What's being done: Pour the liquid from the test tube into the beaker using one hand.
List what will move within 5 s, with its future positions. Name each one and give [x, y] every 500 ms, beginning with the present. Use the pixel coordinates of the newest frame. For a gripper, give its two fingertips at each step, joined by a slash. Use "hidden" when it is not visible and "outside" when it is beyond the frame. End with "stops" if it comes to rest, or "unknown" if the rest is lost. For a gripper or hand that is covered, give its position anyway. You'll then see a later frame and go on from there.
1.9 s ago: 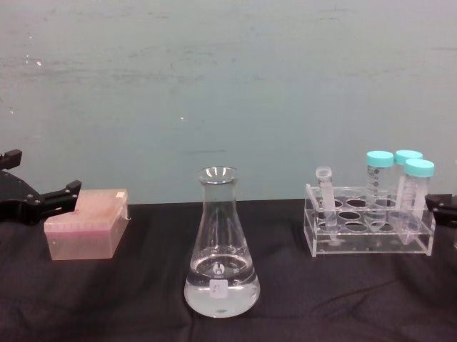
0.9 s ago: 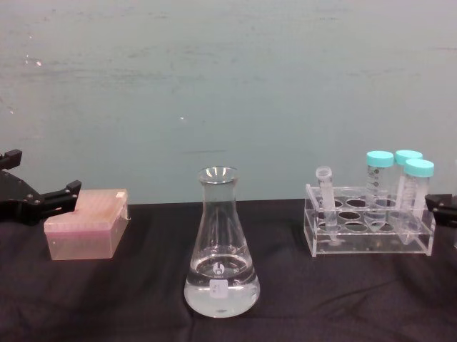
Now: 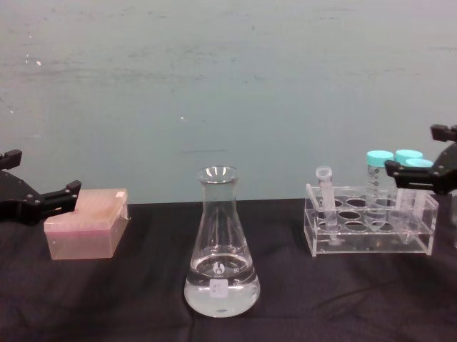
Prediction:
right gripper: [389, 167]/[435, 132] [353, 171]/[395, 136] [327, 177]/[365, 143] [317, 183]/[354, 150] [314, 183]/[349, 154] [311, 189]/[344, 159] [306, 195]/[338, 164] [306, 197]/[337, 166] [307, 198]/[336, 169] [310, 196]/[335, 173] [316, 191]/[333, 177]

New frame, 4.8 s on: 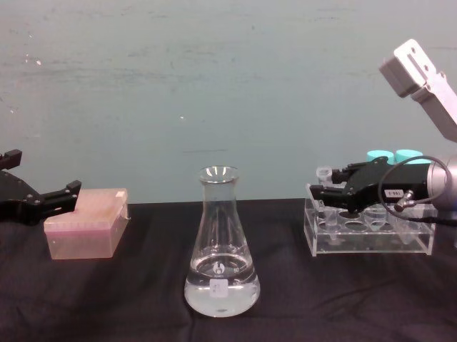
clear plastic test tube: [328, 204] [331, 202] [330, 187] [332, 164] [336, 134] [320, 128] [302, 125] [286, 132] [273, 139] [266, 143] [264, 145]
right gripper: [314, 192]/[334, 176] [318, 189]/[332, 180] [318, 175]/[332, 165] [320, 151]/[335, 142] [323, 122]/[341, 113] [305, 118]/[322, 107] [284, 117]/[301, 105] [265, 128]/[282, 114] [249, 138]/[264, 122] [240, 145]/[253, 128] [238, 150]/[248, 131]

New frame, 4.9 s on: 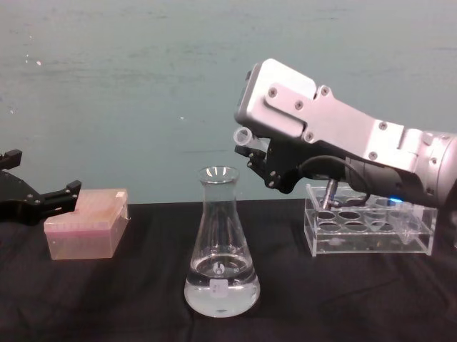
clear plastic test tube: [265, 145] [261, 145] [258, 143] [258, 140] [258, 132] [254, 128] [255, 127] [255, 126] [253, 125] stops
right gripper: [239, 150]/[250, 131] [235, 151]/[242, 131] [232, 151]/[235, 130] [234, 150]/[234, 130] [235, 144]/[233, 122] [233, 141]/[229, 118] stops

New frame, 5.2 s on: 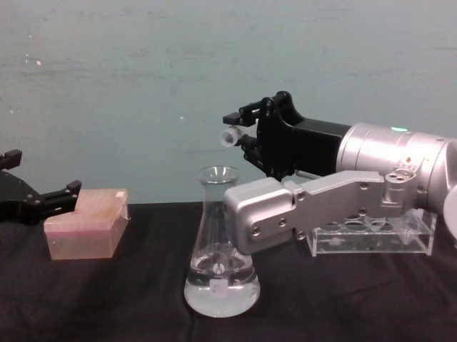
clear plastic test tube: [251, 124] [258, 117] [297, 112] [327, 125] [346, 140] [342, 146] [337, 152] [332, 159] [327, 167] [329, 175] [331, 183]
right gripper: [236, 141]/[227, 120] [240, 130]/[233, 108] [275, 112]/[288, 95] [313, 112]/[331, 100] [333, 125]/[350, 115] [329, 130]/[345, 121] [325, 136]/[341, 127] [321, 143]/[336, 134] [316, 151]/[332, 143] [317, 159]/[333, 151] [319, 168]/[335, 159]

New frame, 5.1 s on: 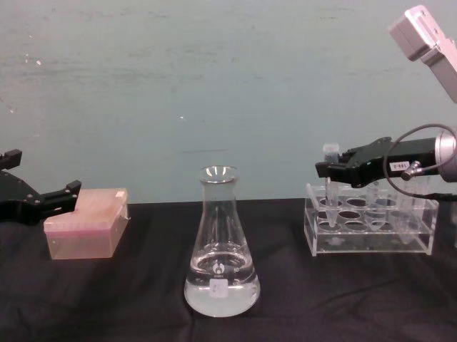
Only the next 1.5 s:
clear plastic test tube: [331, 185] [330, 190] [328, 196] [327, 202]
right gripper: [320, 170]/[335, 160] [316, 172]/[336, 158] [311, 175]/[338, 155] [307, 178]/[339, 152]

